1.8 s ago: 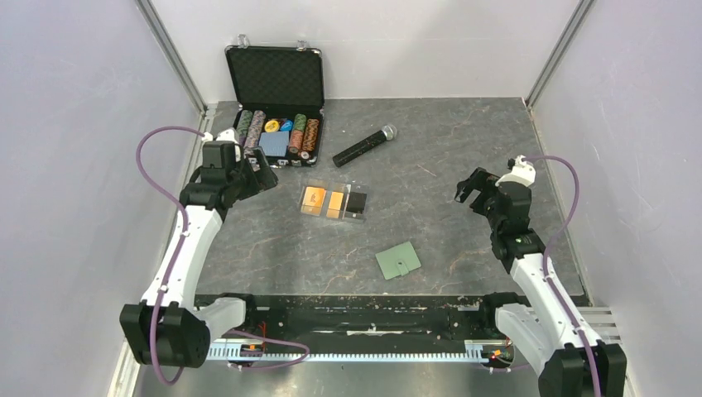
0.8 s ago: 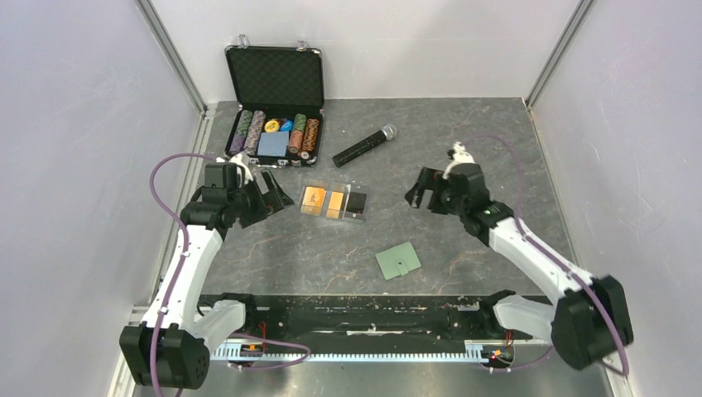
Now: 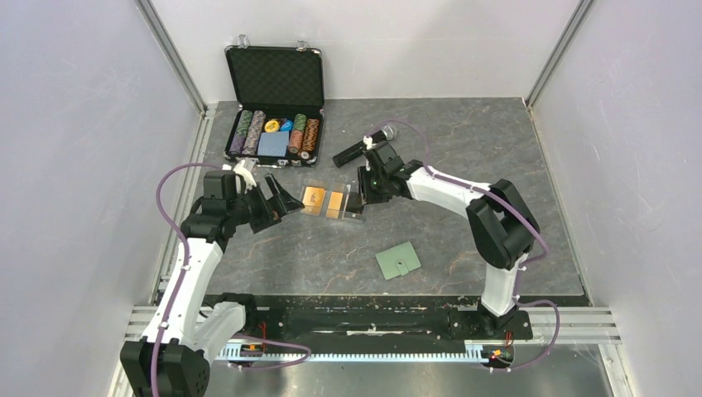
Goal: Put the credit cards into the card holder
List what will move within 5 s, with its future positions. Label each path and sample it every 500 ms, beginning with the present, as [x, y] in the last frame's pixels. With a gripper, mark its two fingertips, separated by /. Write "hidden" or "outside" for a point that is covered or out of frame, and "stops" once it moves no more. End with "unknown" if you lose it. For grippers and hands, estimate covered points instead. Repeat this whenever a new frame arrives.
green card holder wallet: [398, 261] [398, 261] [398, 261] [398, 261] [398, 261] [398, 261] [396, 261] [397, 259] [395, 248] [386, 213] [377, 186]
clear tray with orange and black cards: [333, 202] [312, 222] stops
robot's left gripper: [281, 218]/[302, 205] [282, 222]/[303, 210] [292, 228]/[312, 216] [330, 238]/[351, 231] [379, 247]/[402, 247] [379, 252]/[400, 254] [379, 264]/[393, 264] [381, 262]/[394, 261] [383, 262]/[392, 261] [356, 214]/[380, 214] [338, 195]/[353, 193]
robot's right gripper: [359, 202]/[366, 201] [338, 200]/[342, 198] [351, 194]/[373, 187] [413, 225]/[434, 228] [414, 268]/[427, 274] [409, 263]/[419, 269] [402, 245]/[412, 251] [408, 261]/[418, 265] [403, 258]/[404, 258] [396, 211]/[396, 211] [386, 191]/[386, 191]

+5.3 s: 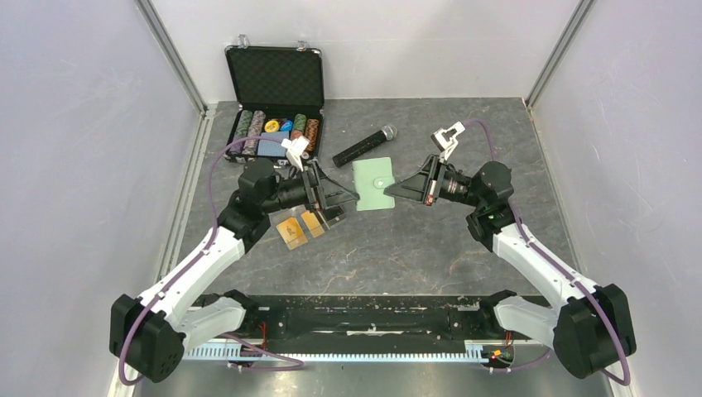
green card holder wallet: [374, 183] [371, 189] [369, 205] [365, 213] [363, 222] [363, 232] [366, 232] [368, 232] [372, 234] [376, 236] [379, 239]
robot's left gripper: [349, 198]/[359, 196] [365, 200]/[365, 200] [364, 214]/[364, 214] [361, 227]/[361, 227] [361, 228]/[361, 228] [359, 240]/[359, 240] [365, 240]/[366, 240] [366, 240]/[366, 240] [347, 239]/[371, 235] [325, 218]/[353, 224] [348, 220]/[367, 241]
robot's right gripper: [385, 190]/[385, 190] [382, 194]/[383, 195] [377, 196]/[395, 197] [366, 218]/[388, 217] [382, 220]/[397, 220] [413, 223]/[430, 222] [392, 226]/[403, 226] [384, 230]/[389, 231] [385, 227]/[385, 227] [386, 218]/[386, 218] [385, 226]/[385, 226]

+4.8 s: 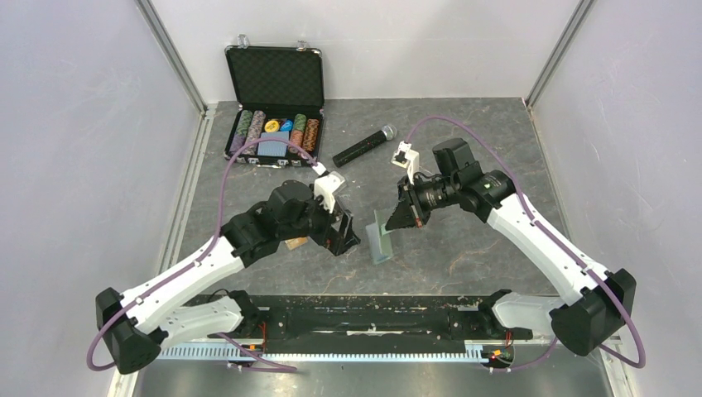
green card holder wallet: [380, 238] [379, 241] [383, 245] [384, 254] [385, 257] [384, 246] [381, 232] stops
robot's left gripper: [337, 220]/[360, 238] [365, 218]/[382, 239] [376, 224]/[385, 236] [382, 240]/[382, 241] [384, 240]/[384, 240] [367, 220]/[381, 230] [348, 225]/[366, 231] [356, 241]/[368, 242] [361, 237]/[368, 238] stops
robot's right gripper: [386, 225]/[386, 225] [384, 227]/[384, 227] [382, 225]/[382, 225] [387, 219]/[397, 208] [390, 240]/[397, 227] [389, 230]/[389, 230] [386, 214]/[386, 214] stops

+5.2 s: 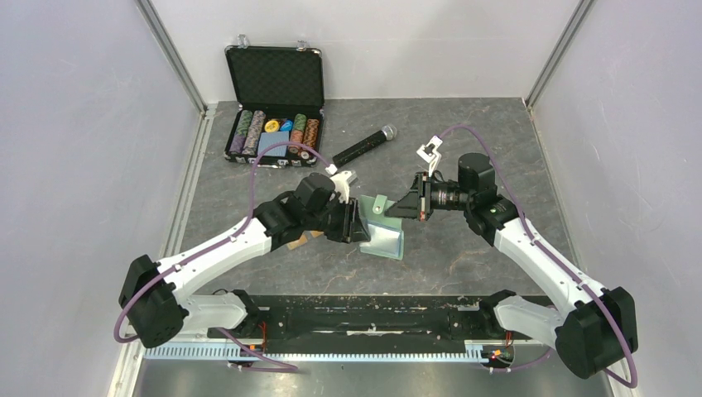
green card holder wallet: [381, 228] [381, 231] [381, 235] [382, 241] [384, 243] [386, 246] [387, 248] [387, 250] [386, 252] [379, 255] [382, 257]
robot's left gripper: [362, 236]/[369, 238] [365, 233]/[374, 235] [372, 222]/[385, 226] [371, 216]/[383, 217] [374, 217]/[384, 218] [370, 221]/[382, 225] [365, 229]/[379, 232] [373, 228]/[382, 231] [382, 232]/[382, 232] [378, 237]/[378, 237] [378, 237]/[378, 237]
robot's right gripper: [386, 212]/[386, 212] [386, 213]/[386, 213] [386, 216]/[386, 216] [386, 222]/[386, 222] [388, 224]/[388, 224] [388, 226]/[388, 226] [389, 230]/[389, 230] [389, 229]/[389, 229] [388, 224]/[394, 229] [393, 232]/[401, 230] [388, 245]/[388, 245]

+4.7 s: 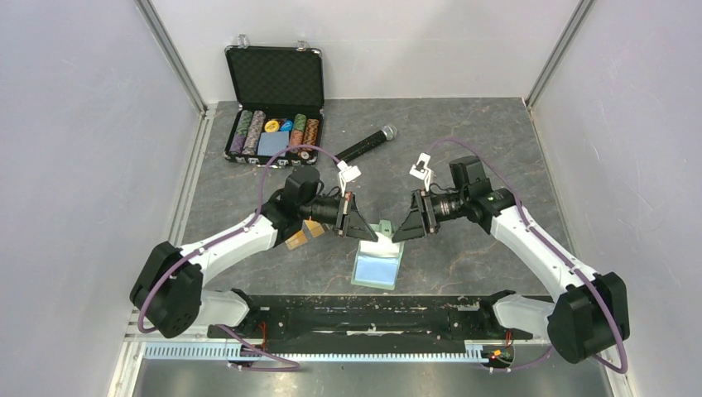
green card holder wallet: [378, 257] [385, 257] [396, 253] [406, 247] stops
robot's left gripper: [378, 238]/[378, 238] [364, 228]/[378, 233] [351, 230]/[369, 234] [369, 251]/[384, 255] [383, 251]/[387, 251] [389, 252]/[389, 252] [387, 247]/[387, 247] [388, 241]/[388, 241] [364, 221]/[383, 225] [306, 205]/[336, 202] [305, 224]/[331, 216]
robot's right gripper: [393, 239]/[397, 236] [390, 238]/[390, 238] [408, 251]/[408, 251] [414, 232]/[430, 243] [420, 220]/[435, 223] [419, 239]/[421, 239] [429, 246]/[431, 246] [424, 258]/[426, 258] [423, 259]/[427, 260] [408, 234]/[419, 235] [353, 212]/[368, 212]

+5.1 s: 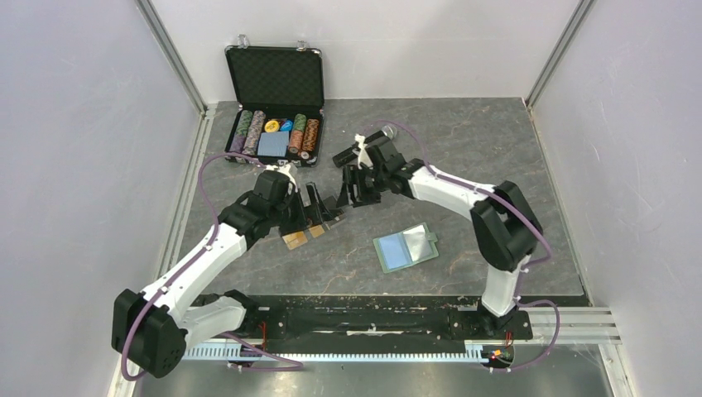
clear tray with orange and black cards: [311, 223] [312, 228] [314, 243] [312, 253] stops
robot's left gripper: [306, 226]/[332, 218] [303, 233]/[328, 225] [299, 236]/[324, 228] [308, 239]/[325, 234] [313, 237]/[329, 232] [311, 254]/[325, 249] [321, 258]/[331, 255] [330, 256]/[333, 255] stops
robot's right gripper: [338, 205]/[353, 204] [340, 204]/[345, 203] [346, 224]/[346, 224] [348, 249]/[351, 249] [337, 245]/[345, 245] [338, 247]/[351, 247] [342, 253]/[352, 254] stops

